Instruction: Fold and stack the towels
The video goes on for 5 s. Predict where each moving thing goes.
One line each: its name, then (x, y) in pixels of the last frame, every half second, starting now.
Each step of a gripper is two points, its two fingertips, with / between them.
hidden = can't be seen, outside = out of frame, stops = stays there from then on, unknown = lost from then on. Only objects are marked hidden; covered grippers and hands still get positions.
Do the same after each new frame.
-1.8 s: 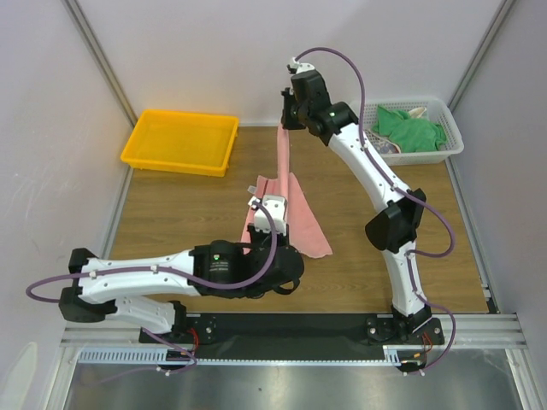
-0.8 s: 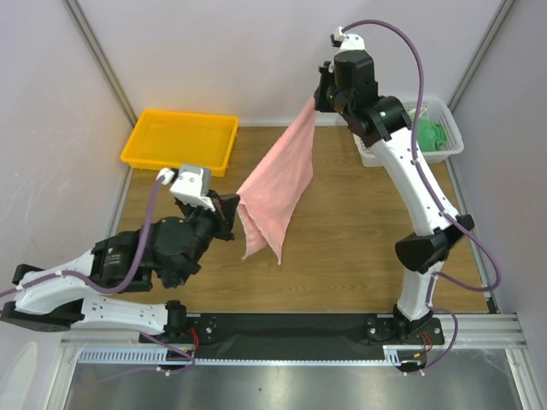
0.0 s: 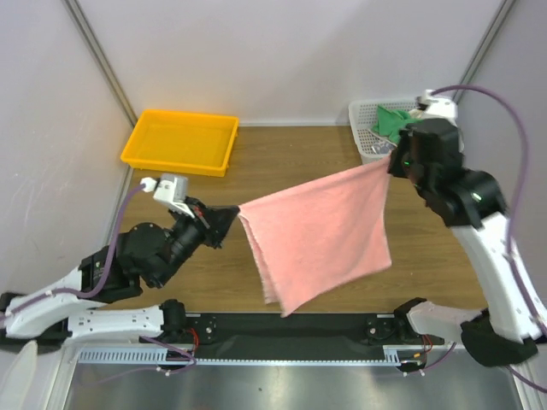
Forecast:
pink towel: (318, 234) (314, 223) (310, 212) (308, 205) (308, 205) (308, 205) (307, 206) (302, 209) stops
robot's left gripper: (240, 207)/(240, 207) (244, 196)/(244, 196) (246, 173)/(246, 173) (238, 154)/(259, 151) (280, 207)/(297, 209) (274, 242)/(289, 242) (264, 252)/(278, 249) (253, 247)/(266, 243) (250, 251)/(262, 247) (247, 250)/(261, 246) (250, 251)/(258, 248)
robot's right gripper: (394, 153)/(394, 153) (365, 172)/(365, 172) (350, 161)/(350, 161) (329, 146)/(352, 150) (339, 181)/(360, 186) (344, 209)/(353, 210) (341, 217)/(347, 218) (336, 229)/(344, 230) (351, 229)/(362, 232) (353, 235)/(364, 239) (355, 235)/(365, 239)

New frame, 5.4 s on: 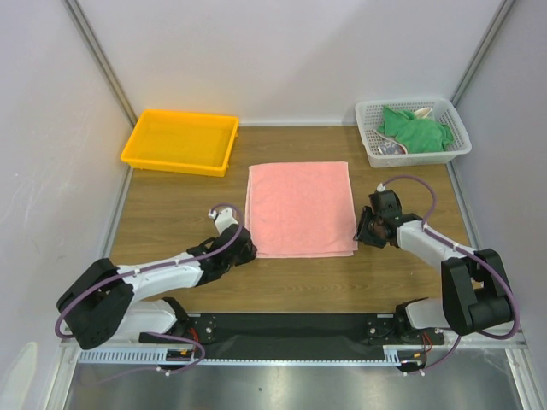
pink towel: (301, 210) (301, 210) (301, 210) (300, 211) (299, 212) (296, 214) (294, 214) stops
robot's left gripper: (250, 249)/(255, 248) (252, 249)/(252, 249) (252, 249)/(252, 249) (249, 245)/(249, 245) (241, 237)/(241, 237) (234, 243)/(234, 243) (232, 205)/(232, 205) (228, 178)/(228, 178) (225, 224)/(225, 224) (225, 243)/(225, 243) (225, 245)/(225, 245)
robot's right gripper: (355, 238)/(366, 241) (355, 240)/(365, 244) (352, 241)/(359, 244) (359, 247)/(359, 247) (356, 243)/(356, 243) (347, 257)/(347, 257) (347, 214)/(347, 214) (349, 199)/(349, 199) (345, 243)/(345, 243) (333, 252)/(335, 252) (326, 256)/(330, 258)

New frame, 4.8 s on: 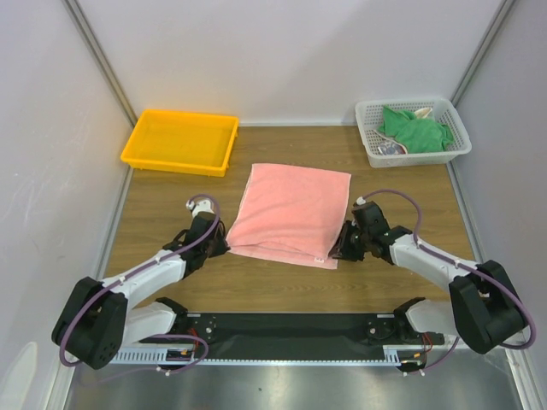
robot's left gripper: (225, 243)/(225, 243) (226, 245)/(226, 245) (226, 245)/(226, 245) (225, 245)/(225, 245) (227, 239)/(227, 239) (230, 244)/(230, 244) (226, 245)/(226, 245) (225, 251)/(225, 251) (214, 225)/(235, 219) (248, 205)/(263, 205) (254, 220)/(264, 219)
robot's right gripper: (329, 254)/(332, 256) (326, 256)/(330, 258) (324, 255)/(327, 256) (328, 250)/(328, 250) (336, 246)/(336, 246) (342, 267)/(342, 267) (337, 270)/(337, 270) (335, 276)/(336, 276) (327, 237)/(340, 241) (329, 211)/(337, 214) (332, 212)/(339, 215)

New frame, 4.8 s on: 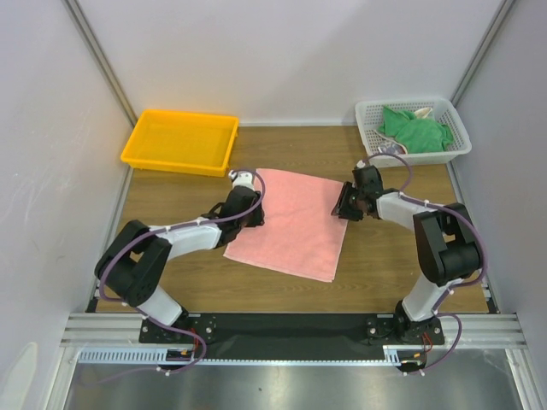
pink towel: (291, 225) (292, 229) (293, 234) (294, 235) (294, 236) (294, 236) (294, 236) (294, 235) (294, 229) (293, 197) (297, 217)
robot's left gripper: (253, 214)/(263, 213) (260, 234)/(268, 234) (259, 243)/(267, 243) (246, 221)/(260, 220) (238, 223)/(250, 222) (239, 225)/(249, 224) (245, 223)/(245, 223) (246, 223)/(246, 223) (243, 224)/(243, 224) (235, 182)/(235, 182) (223, 196)/(223, 196)
robot's right gripper: (333, 213)/(339, 215) (330, 204)/(335, 206) (335, 215)/(341, 217) (337, 207)/(350, 210) (342, 226)/(355, 231) (342, 226)/(354, 231) (343, 232)/(355, 238) (340, 232)/(347, 236) (343, 228)/(343, 228) (351, 177)/(351, 177) (366, 191)/(366, 191)

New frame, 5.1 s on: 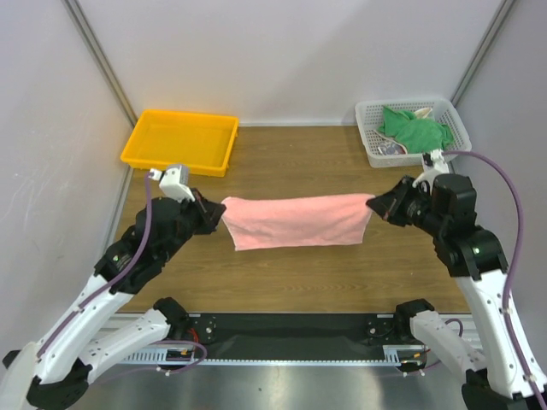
pink towel: (297, 221) (299, 234) (296, 222) (297, 230) (299, 244) stops
robot's left gripper: (224, 205)/(224, 205) (236, 208)/(236, 208) (240, 171)/(240, 171) (245, 237)/(245, 237) (216, 226)/(244, 222) (235, 227)/(257, 223) (234, 247)/(258, 242) (242, 246)/(258, 241) (217, 191)/(242, 183) (170, 147)/(192, 136) (158, 167)/(173, 152)
robot's right gripper: (370, 201)/(370, 201) (362, 215)/(362, 215) (353, 175)/(353, 175) (356, 238)/(357, 238) (348, 232)/(369, 241) (341, 214)/(355, 220) (340, 225)/(360, 234) (343, 230)/(360, 238) (344, 196)/(364, 204) (338, 198)/(357, 205) (336, 203)/(355, 210)

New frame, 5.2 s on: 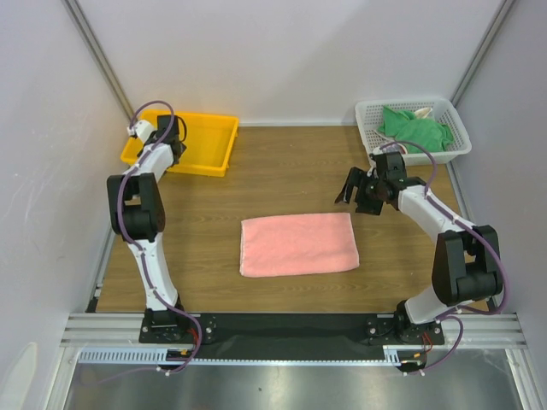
yellow tray: (181, 142) (181, 146) (181, 163) (180, 182) (179, 197) stops
robot's left gripper: (161, 170)/(174, 154) (171, 174)/(174, 167) (174, 206)/(175, 204) (181, 229)/(181, 226) (176, 230)/(176, 227) (171, 240)/(175, 214) (191, 216)/(214, 199) (231, 243)/(256, 239) (237, 246)/(260, 243) (246, 243)/(258, 240) (254, 241)/(254, 241)
robot's right gripper: (337, 202)/(356, 209) (338, 202)/(357, 210) (339, 205)/(358, 213) (340, 211)/(360, 218) (341, 215)/(361, 222) (343, 216)/(363, 223) (345, 230)/(366, 238) (345, 234)/(365, 242) (342, 233)/(362, 241) (341, 232)/(358, 239) (336, 238)/(349, 244)

